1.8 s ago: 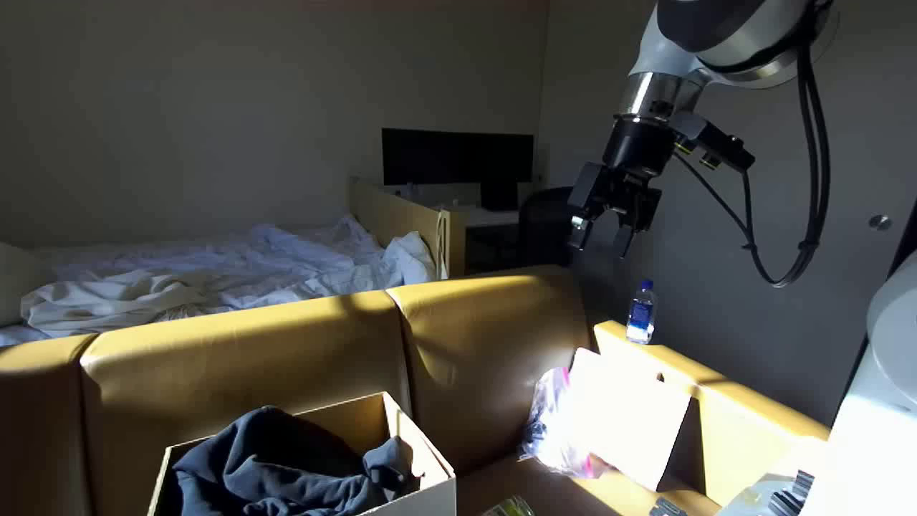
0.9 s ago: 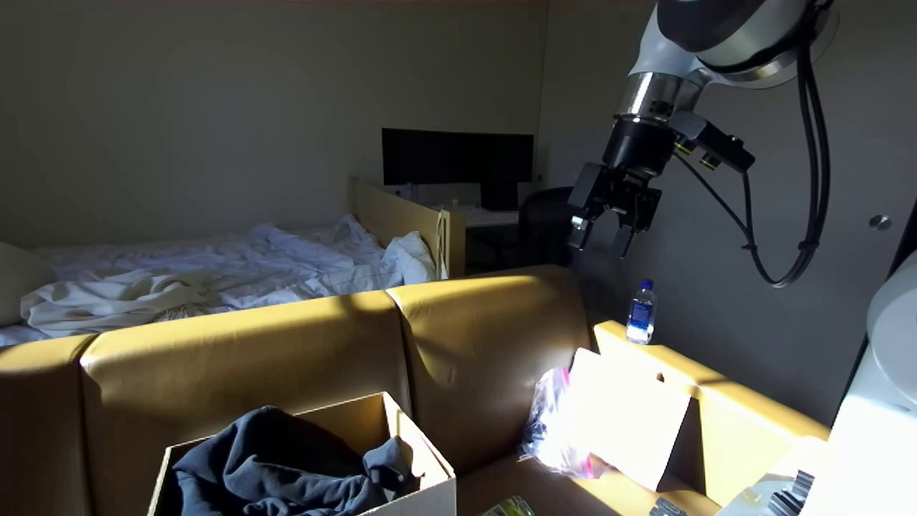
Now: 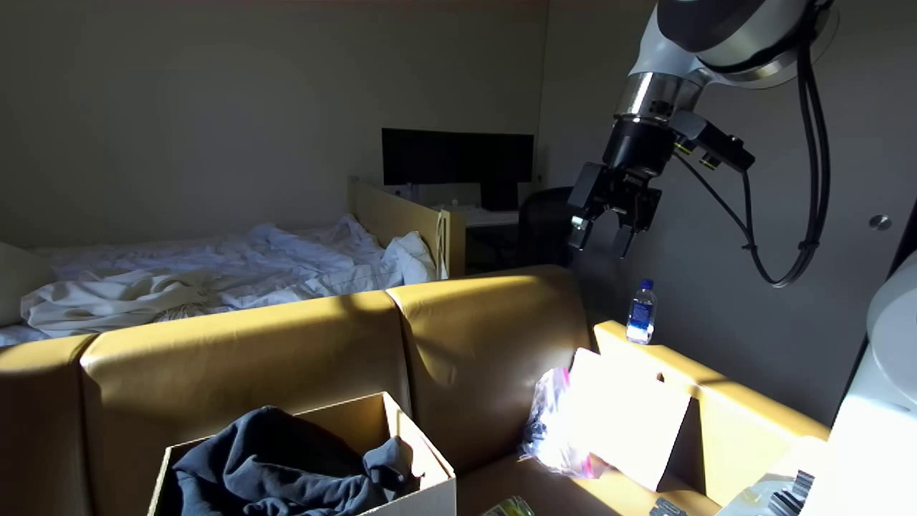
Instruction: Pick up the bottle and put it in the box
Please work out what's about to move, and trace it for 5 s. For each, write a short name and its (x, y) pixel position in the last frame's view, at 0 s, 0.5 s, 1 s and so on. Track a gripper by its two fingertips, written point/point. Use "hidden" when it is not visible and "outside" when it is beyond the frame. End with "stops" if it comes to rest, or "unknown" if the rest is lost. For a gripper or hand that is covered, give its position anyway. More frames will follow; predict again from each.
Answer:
gripper: (616, 257)/(577, 250) (616, 257)/(577, 250) (616, 257)/(577, 250) (616, 257)/(577, 250) (617, 252)/(579, 243) (661, 214)/(640, 203) (686, 191)/(676, 193) (714, 190)/(701, 201) (692, 200)/(685, 209) (651, 206)/(636, 217) (672, 245)/(652, 256)

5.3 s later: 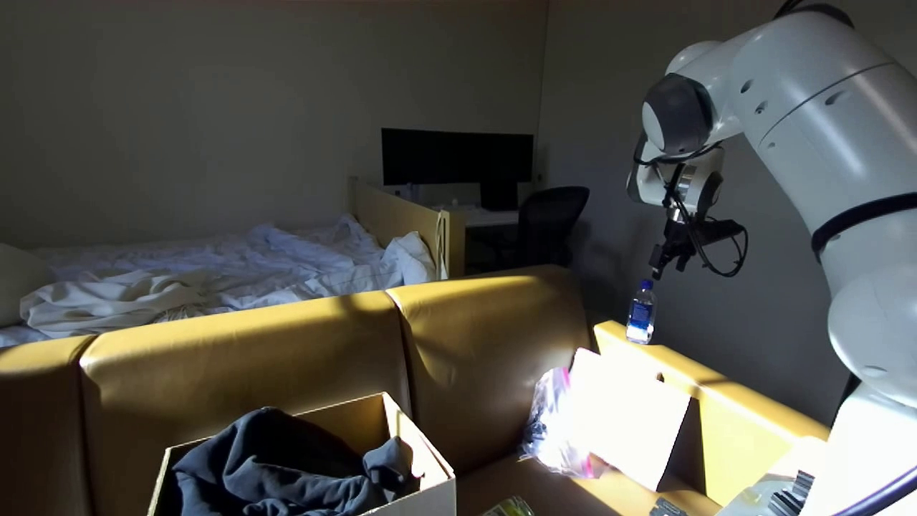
water bottle with blue cap: (642, 314) (642, 314) (642, 314) (642, 314) (643, 313) (643, 313) (645, 307) (613, 289) (569, 301) (502, 345) (463, 372)
gripper: (679, 271)/(657, 278) (651, 264)/(626, 265) (661, 262)/(635, 263) (659, 281)/(633, 284) (647, 285)/(627, 289) (648, 285)/(639, 287) (652, 279)/(644, 282) (629, 255)/(622, 255) (574, 258)/(567, 257) (516, 308)/(508, 310) (454, 337)/(446, 342)

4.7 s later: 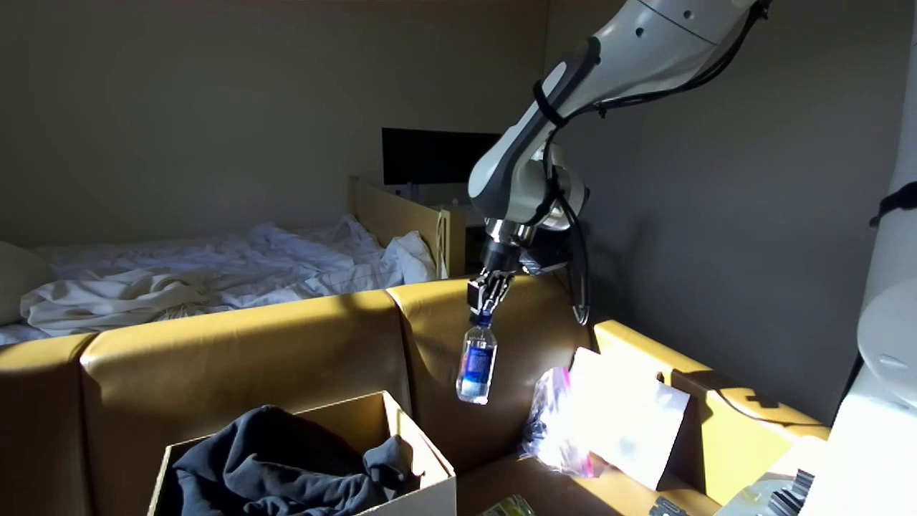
water bottle with blue cap: (477, 361) (456, 377) (431, 372) (403, 376) (370, 421) (369, 455) (376, 480) (389, 495) (402, 500) stops
gripper: (486, 319)/(478, 323) (456, 336)/(448, 341) (431, 337)/(423, 344) (395, 324)/(387, 332) (363, 372)/(353, 381) (375, 405)/(364, 412) (344, 436)/(333, 445) (364, 455)/(354, 466) (364, 418)/(338, 434) (366, 380)/(330, 395) (376, 344)/(339, 357)

